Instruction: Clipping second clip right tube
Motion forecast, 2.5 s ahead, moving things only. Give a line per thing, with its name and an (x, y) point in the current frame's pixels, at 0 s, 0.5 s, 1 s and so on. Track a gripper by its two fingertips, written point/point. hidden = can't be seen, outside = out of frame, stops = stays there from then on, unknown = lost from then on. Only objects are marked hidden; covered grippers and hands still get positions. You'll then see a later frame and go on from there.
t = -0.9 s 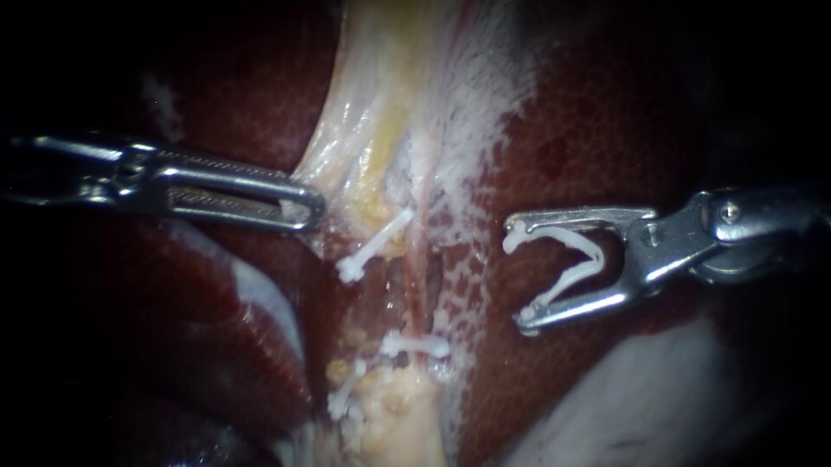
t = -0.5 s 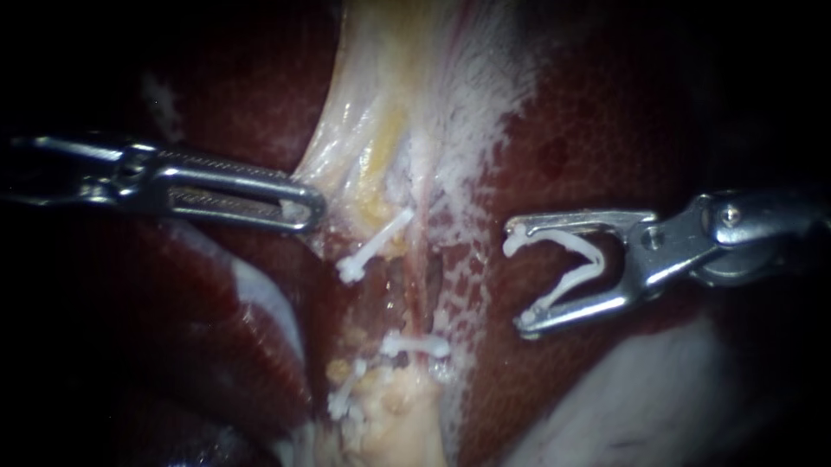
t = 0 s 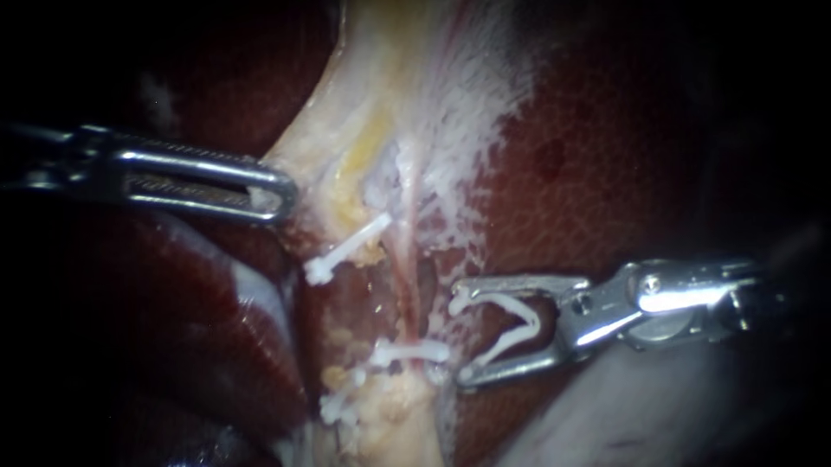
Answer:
white surgical clip: (497, 330) (453, 335) (413, 357) (407, 356) (410, 349) (412, 343)
left gripper: (292, 198)/(287, 187) (273, 208)/(266, 195) stops
right gripper: (453, 289)/(461, 383) (415, 300)/(414, 383) (375, 331)/(373, 409) (368, 337)/(366, 399) (369, 336)/(366, 380) (370, 335)/(367, 362)

